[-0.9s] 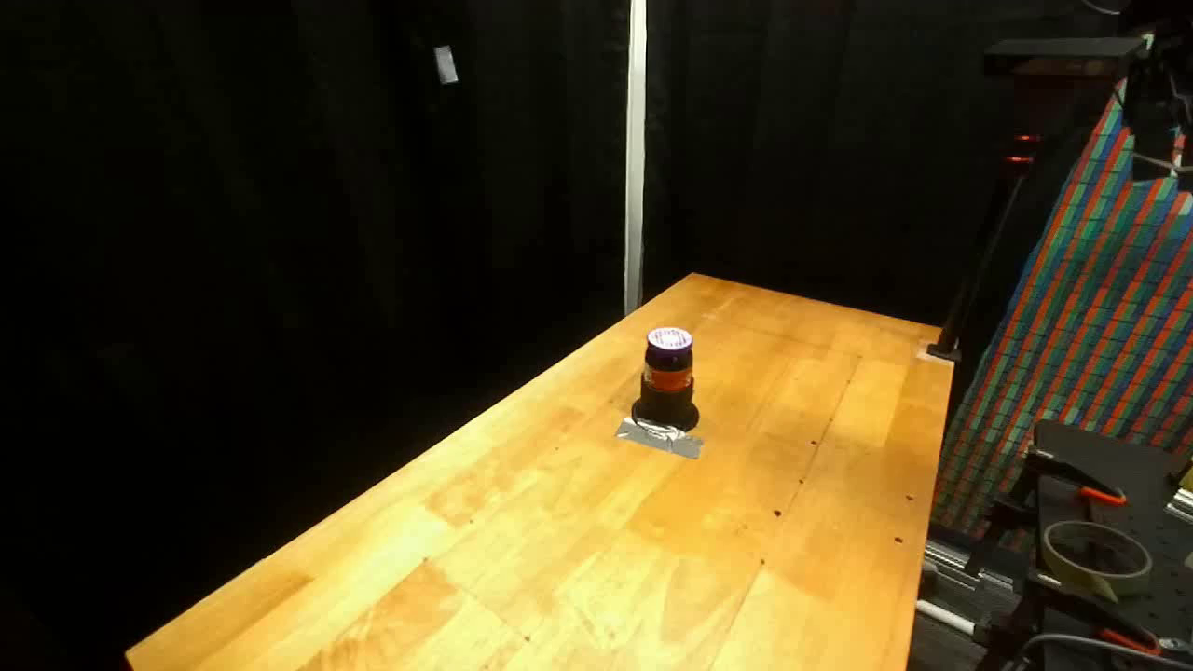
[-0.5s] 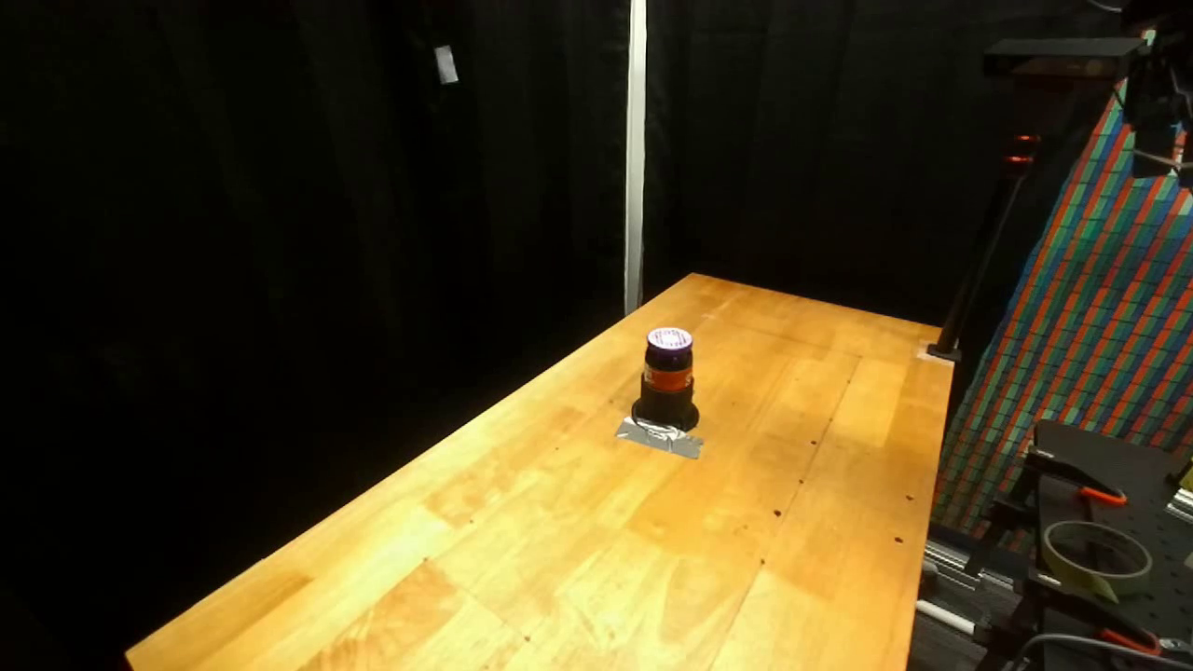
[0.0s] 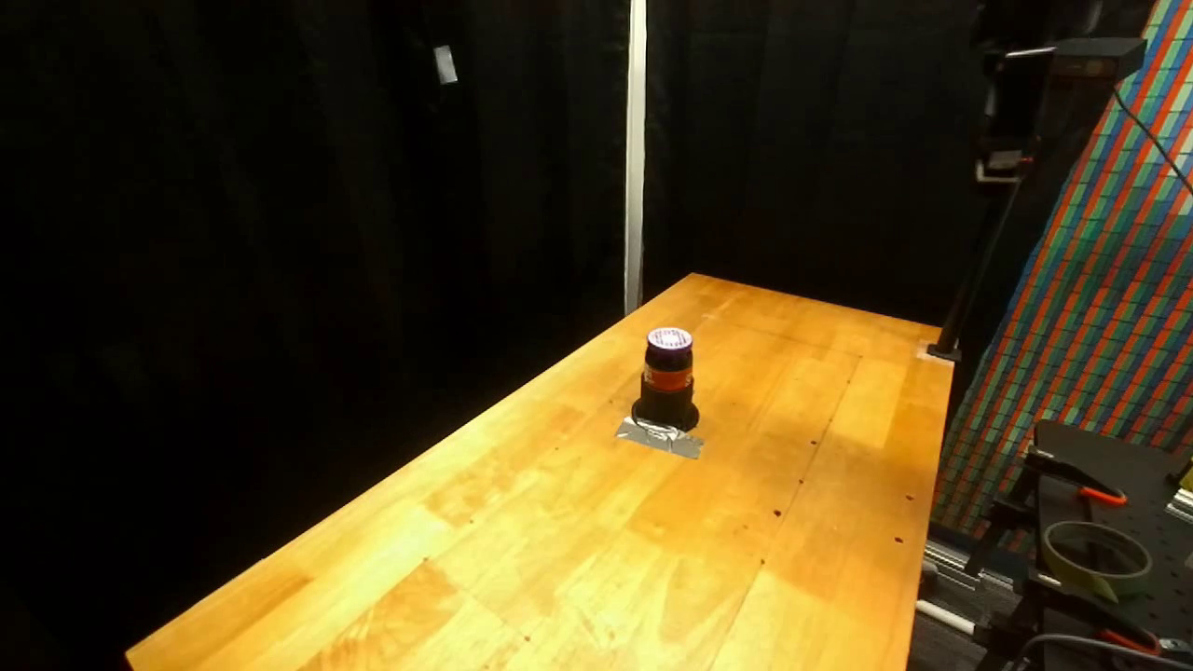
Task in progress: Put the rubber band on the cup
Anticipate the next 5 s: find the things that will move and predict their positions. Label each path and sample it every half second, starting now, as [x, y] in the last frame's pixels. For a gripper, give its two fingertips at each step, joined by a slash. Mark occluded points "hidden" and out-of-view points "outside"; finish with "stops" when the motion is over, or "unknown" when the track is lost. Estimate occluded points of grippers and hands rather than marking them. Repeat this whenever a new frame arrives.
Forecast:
thin beige rubber band: [997, 177] [781, 229] [720, 271] [671, 312] [660, 335] [656, 345] [658, 347] [657, 345] [671, 352] [686, 356] [683, 364]
gripper: [991, 182]/[995, 196] [784, 231]/[759, 252] [699, 269]/[668, 291] [682, 302]/[650, 324] [675, 329]/[643, 351] [670, 337]/[639, 359] [672, 339]/[640, 360] [669, 336]/[637, 357] [689, 349]/[657, 371] [724, 360]/[694, 380] [720, 381]/[706, 392]

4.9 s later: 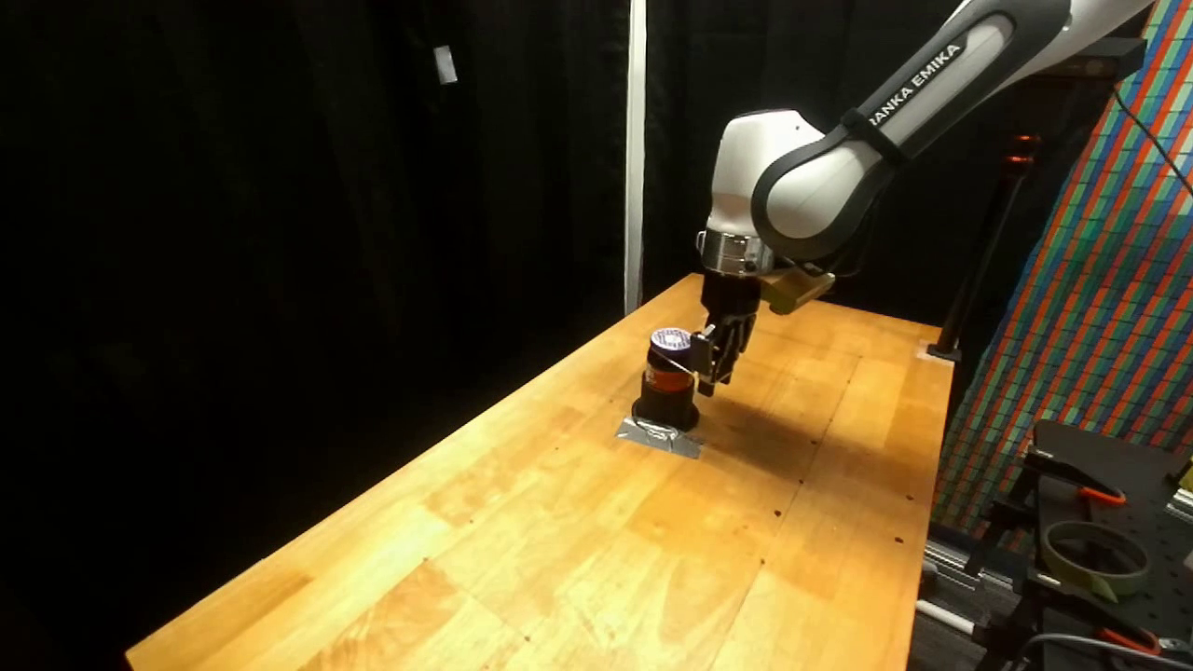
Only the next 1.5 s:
gripper: [723, 381]/[706, 394] [710, 372]/[709, 373] [698, 357]/[697, 358] [708, 339]/[707, 340]

